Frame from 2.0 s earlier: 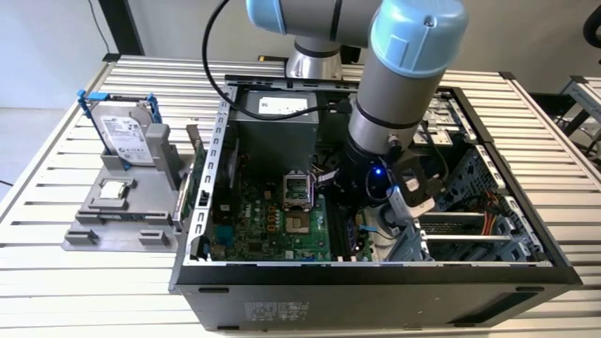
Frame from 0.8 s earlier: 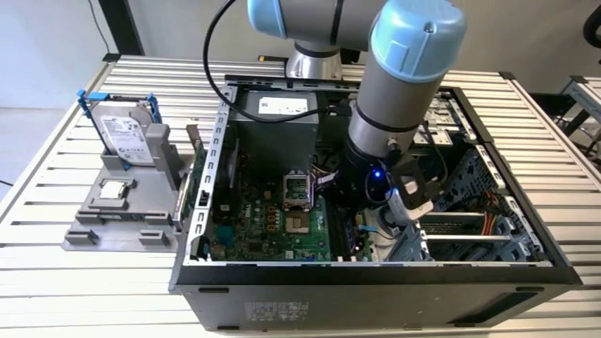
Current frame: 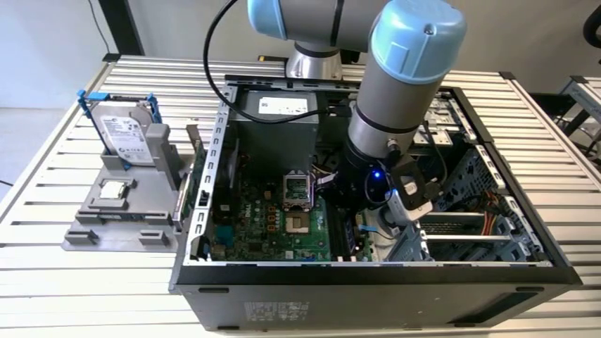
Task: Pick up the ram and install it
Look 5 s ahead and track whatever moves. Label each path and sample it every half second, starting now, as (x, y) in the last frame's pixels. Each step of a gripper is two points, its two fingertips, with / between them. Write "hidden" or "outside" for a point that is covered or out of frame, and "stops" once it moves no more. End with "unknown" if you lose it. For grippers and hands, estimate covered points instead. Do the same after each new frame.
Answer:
gripper: (348, 217)/(348, 217) (347, 217)/(347, 217) (374, 214)/(323, 212) (373, 214)/(323, 212) (373, 214)/(322, 212) (374, 212)/(323, 210) (377, 205)/(325, 202) (381, 196)/(327, 193) (383, 192)/(328, 190) (383, 192)/(328, 189) (354, 196)/(354, 196)

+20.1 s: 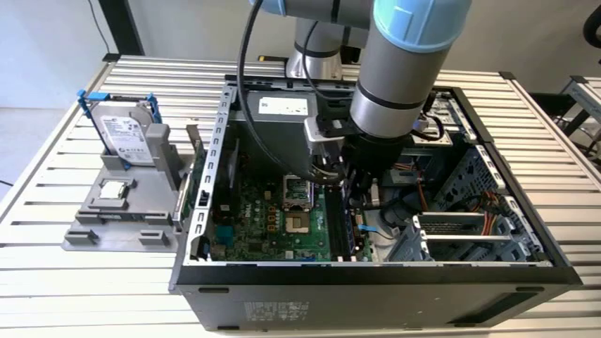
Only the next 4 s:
gripper: (350, 205)/(350, 205) (349, 210)/(349, 210) (349, 214)/(349, 214) (349, 212)/(349, 212) (352, 204)/(352, 204) (355, 196)/(355, 196) (358, 187)/(358, 187) (362, 177)/(362, 177) (365, 167)/(365, 167)

